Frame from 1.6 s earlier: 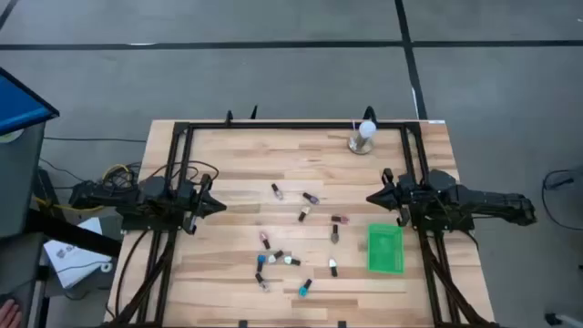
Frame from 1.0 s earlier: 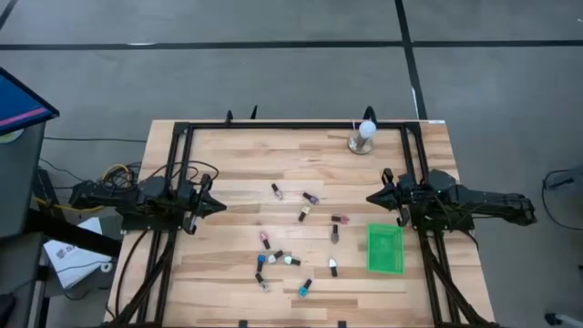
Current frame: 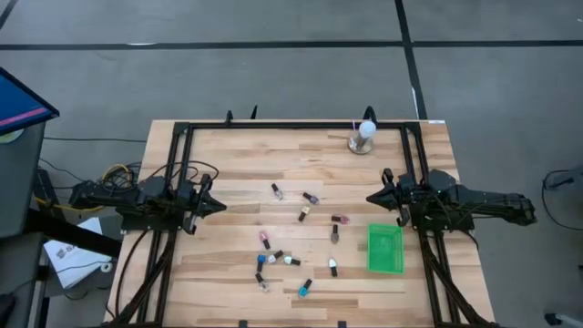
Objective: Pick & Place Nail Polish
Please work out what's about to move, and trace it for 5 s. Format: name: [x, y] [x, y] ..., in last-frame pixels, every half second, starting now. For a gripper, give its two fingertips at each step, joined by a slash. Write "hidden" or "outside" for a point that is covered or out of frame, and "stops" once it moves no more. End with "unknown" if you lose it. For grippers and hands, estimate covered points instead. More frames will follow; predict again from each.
robot's right gripper: [366, 199]/[366, 199] [378, 178]/[378, 178] [385, 148]/[385, 148] [342, 188]/[342, 188] [342, 220]/[342, 215] [342, 225]/[342, 212] [343, 227]/[344, 215] [344, 223]/[345, 218] [349, 212]/[351, 207] [374, 234]/[376, 229] [387, 261]/[390, 255]

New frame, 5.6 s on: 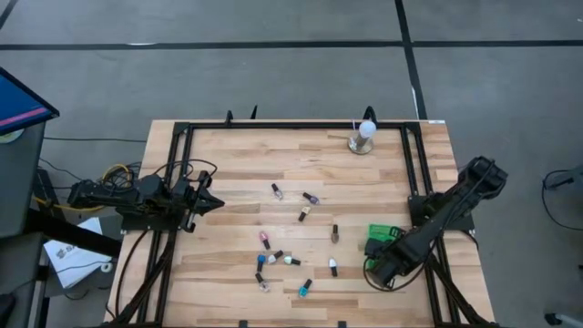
robot's right gripper: [384, 264]/[387, 256] [369, 256]/[376, 245] [340, 240]/[347, 232] [334, 235]/[341, 229] [326, 233]/[339, 224] [327, 238]/[341, 232] [330, 237]/[335, 235] [325, 234]/[329, 232] [325, 231]/[328, 229] [368, 225]/[371, 223] [380, 252]/[383, 250]

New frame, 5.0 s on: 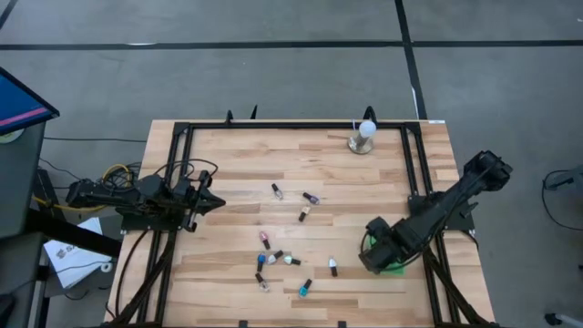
robot's right gripper: [380, 252]/[383, 250] [381, 252]/[384, 250] [381, 254]/[382, 250] [380, 254]/[381, 250] [378, 258]/[379, 250] [362, 255]/[369, 244] [336, 259]/[343, 249] [324, 277]/[337, 266] [325, 274]/[338, 266] [324, 276]/[331, 271] [331, 271]/[333, 270]

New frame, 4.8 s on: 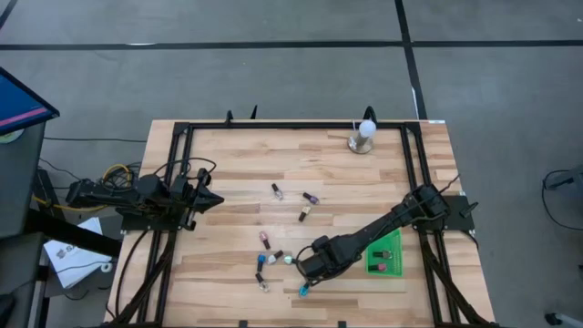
robot's right gripper: [330, 272]/[334, 270] [327, 268]/[330, 267] [368, 247]/[370, 246] [379, 257]/[382, 256] [387, 259]/[389, 256] [387, 261]/[387, 258] [384, 262]/[385, 257] [383, 263]/[385, 252] [350, 219]/[357, 208] [311, 196]/[316, 185] [303, 198]/[307, 187]

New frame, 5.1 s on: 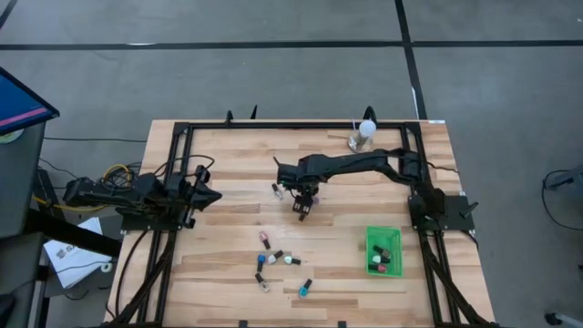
purple nail polish bottle: [311, 198] [311, 198] [312, 186] hidden hidden hidden hidden hidden hidden hidden hidden
robot's right gripper: [304, 200]/[307, 188] [305, 199]/[306, 196] [307, 187]/[307, 185] [330, 190]/[331, 187] [366, 219]/[367, 216] [373, 244]/[374, 242] [375, 243]/[376, 240] [377, 243]/[378, 240] [377, 248]/[378, 245] [377, 254]/[377, 246] [379, 257]/[379, 245]

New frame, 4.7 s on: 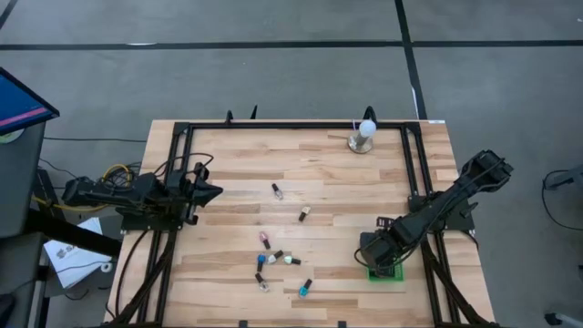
robot's left gripper: [221, 189]/[221, 190] [222, 184]/[222, 184] [227, 189]/[227, 189] [211, 187]/[211, 187] [214, 189]/[214, 189] [224, 197]/[224, 197] [224, 196]/[224, 196] [225, 196]/[225, 196] [227, 205]/[227, 205] stops
robot's right gripper: [377, 257]/[378, 247] [374, 258]/[374, 246] [325, 223]/[332, 215] [285, 198]/[291, 191] [267, 193]/[277, 182] [269, 190]/[279, 180] [274, 195]/[284, 185] [277, 203]/[285, 194] [279, 205]/[286, 198] [283, 202]/[283, 202] [282, 197]/[286, 193]

